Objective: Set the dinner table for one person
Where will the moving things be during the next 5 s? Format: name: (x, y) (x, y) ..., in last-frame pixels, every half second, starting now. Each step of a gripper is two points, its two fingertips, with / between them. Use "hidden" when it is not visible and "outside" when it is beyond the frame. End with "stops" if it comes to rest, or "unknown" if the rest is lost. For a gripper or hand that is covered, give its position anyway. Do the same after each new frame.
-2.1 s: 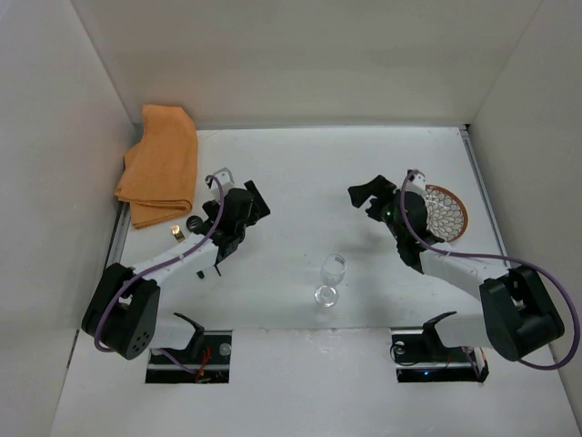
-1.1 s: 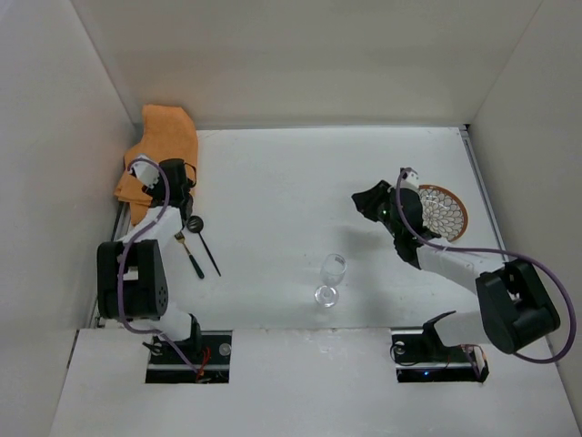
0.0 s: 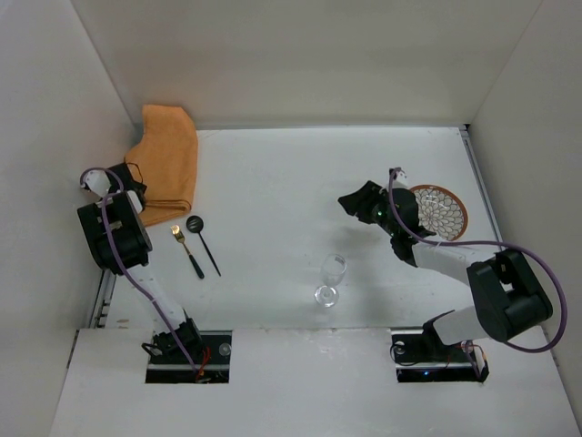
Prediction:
orange cloth placemat: (162, 168) (163, 164) (164, 162) (169, 162) (203, 163) (249, 166) (275, 181) stops
black spoon: (203, 242) (203, 242) (203, 242) (203, 242) (213, 244) (229, 249) (229, 249) (229, 249) (229, 249) (228, 249) (224, 249)
robot's left gripper: (128, 210)/(136, 193) (129, 196)/(134, 188) (129, 193)/(135, 184) (136, 181)/(138, 178) (207, 153)/(210, 151) (263, 157)/(266, 155) (277, 181)/(288, 177) (250, 208)/(260, 202) (238, 232)/(244, 228) (234, 246)/(239, 242) (230, 240)/(232, 238)
robot's right gripper: (340, 199)/(350, 203) (327, 201)/(336, 204) (324, 202)/(332, 205) (321, 206)/(328, 209) (327, 197)/(334, 200) (336, 194)/(343, 197) (335, 195)/(349, 201) (328, 196)/(332, 197) (307, 192)/(322, 194) (306, 200)/(319, 203) (311, 207)/(318, 208)

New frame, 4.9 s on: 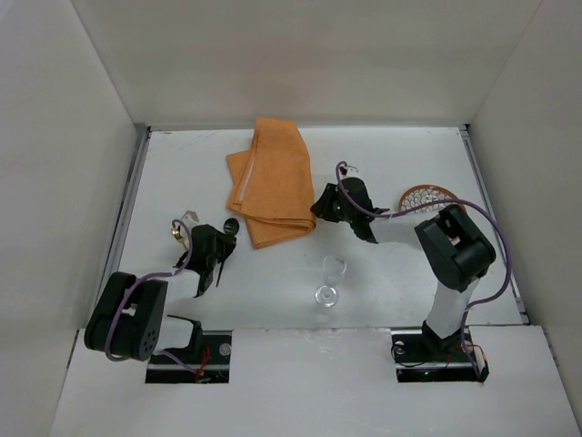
orange cloth placemat: (274, 184) (274, 184) (274, 184) (274, 184) (274, 183) (281, 183) (298, 182) (315, 191) stops
robot's left gripper: (232, 240)/(234, 237) (221, 242)/(224, 238) (235, 216)/(247, 205) (234, 214)/(245, 203) (235, 203)/(239, 199) (252, 181)/(256, 179) (362, 174)/(366, 175) (316, 176)/(334, 179) (262, 234)/(270, 232) (248, 239)/(258, 233) (245, 231)/(249, 228)
robot's right gripper: (312, 208)/(317, 209) (315, 202)/(326, 205) (321, 202)/(337, 204) (324, 203)/(341, 206) (324, 204)/(340, 207) (324, 203)/(340, 206) (367, 190)/(383, 200) (381, 194)/(390, 201) (379, 209)/(379, 209) (380, 230)/(388, 237) (371, 229)/(372, 229)

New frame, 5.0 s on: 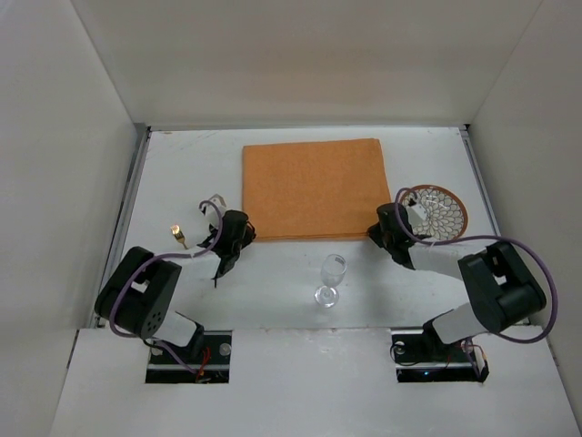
patterned plate with brown rim: (433, 214) (433, 214) (433, 214) (433, 214) (433, 214) (433, 214) (431, 211) (403, 176) (329, 168) (309, 173) (311, 175)
robot's left gripper: (245, 231)/(249, 228) (239, 221)/(242, 218) (240, 217)/(245, 213) (242, 219)/(253, 211) (270, 226)/(276, 224) (274, 228)/(284, 225) (271, 227)/(283, 223) (266, 225)/(279, 220) (258, 226)/(271, 219) stops
robot's right gripper: (371, 229)/(371, 229) (360, 218)/(361, 219) (362, 206)/(370, 215) (380, 189)/(392, 201) (449, 214)/(456, 228) (450, 232)/(456, 247) (444, 233)/(444, 235) (439, 206)/(439, 206) (336, 173)/(336, 173) (330, 179)/(333, 182) (338, 173)/(352, 186)

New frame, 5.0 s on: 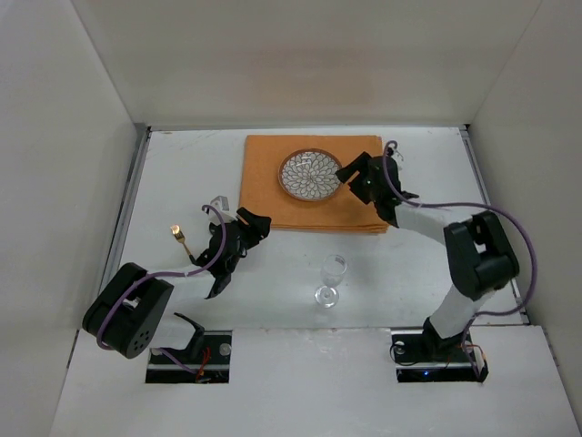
clear stemmed glass: (331, 279) (331, 279) (331, 279) (331, 279) (331, 279) (331, 279) (331, 279) (332, 263) (336, 198) (356, 144) (367, 131)
robot's right gripper: (338, 173)/(352, 186) (374, 179)/(375, 179) (361, 170)/(361, 170) (363, 185)/(363, 185) (359, 155)/(364, 155) (338, 239)/(347, 233) (337, 253)/(347, 245) (335, 262)/(336, 261) (353, 197)/(354, 196) (377, 127)/(378, 127) (385, 115)/(386, 115)

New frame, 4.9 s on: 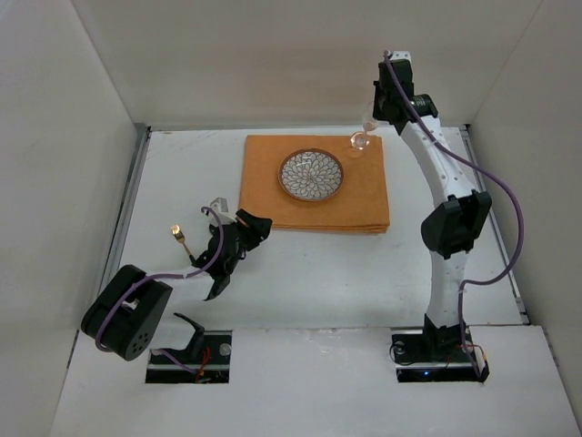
black spoon: (217, 249) (217, 249) (217, 249) (217, 249) (217, 249) (217, 249) hidden (217, 249) (217, 248) (217, 246) (232, 235)
robot's left gripper: (258, 226)/(269, 219) (258, 227)/(269, 220) (258, 228)/(269, 221) (258, 229)/(270, 222) (259, 229)/(270, 222) (261, 226)/(266, 223) (252, 220)/(256, 219) (220, 241)/(229, 238) (210, 246)/(216, 244) (215, 243)/(218, 242) (217, 235)/(219, 234)
robot's right gripper: (385, 111)/(386, 111) (382, 124)/(383, 124) (374, 118)/(382, 118) (368, 114)/(388, 113) (370, 100)/(392, 101) (391, 101)/(391, 101) (373, 189)/(373, 189) (360, 209)/(360, 209) (348, 216)/(348, 216) (347, 217)/(347, 217) (355, 209)/(361, 209)

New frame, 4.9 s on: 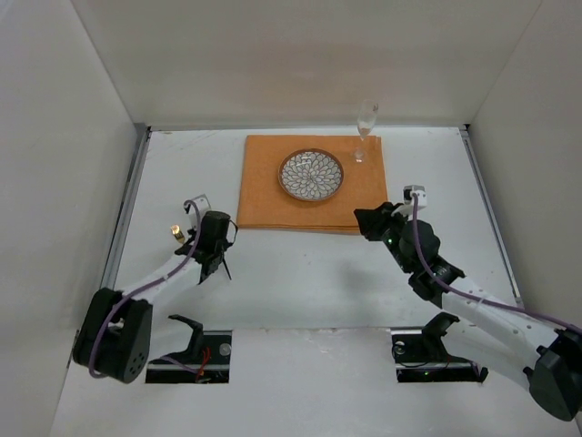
black spoon: (217, 243) (301, 196) (352, 176) (363, 181) (361, 187) stops
gold fork with dark handle: (186, 250) (186, 250) (186, 250) (186, 250) (186, 250) (186, 250) (186, 250) (186, 250) (187, 250) (188, 249) (214, 213)
robot's left gripper: (215, 239)/(217, 238) (298, 184)/(301, 183) (358, 172)/(361, 172) (361, 176)/(364, 175) (358, 187)/(360, 186) (358, 189)/(365, 187) (315, 178)/(325, 176) (185, 242)/(198, 232) (190, 266)/(198, 259) (192, 260)/(195, 257) (221, 219)/(225, 217)
robot's right gripper: (356, 209)/(359, 209) (376, 204)/(390, 209) (397, 207)/(399, 207) (398, 205)/(401, 207) (396, 204)/(404, 210) (398, 203)/(405, 208) (394, 209)/(396, 210) (381, 214)/(384, 215) (379, 213)/(383, 215) (379, 212)/(385, 215) (372, 213)/(385, 218)

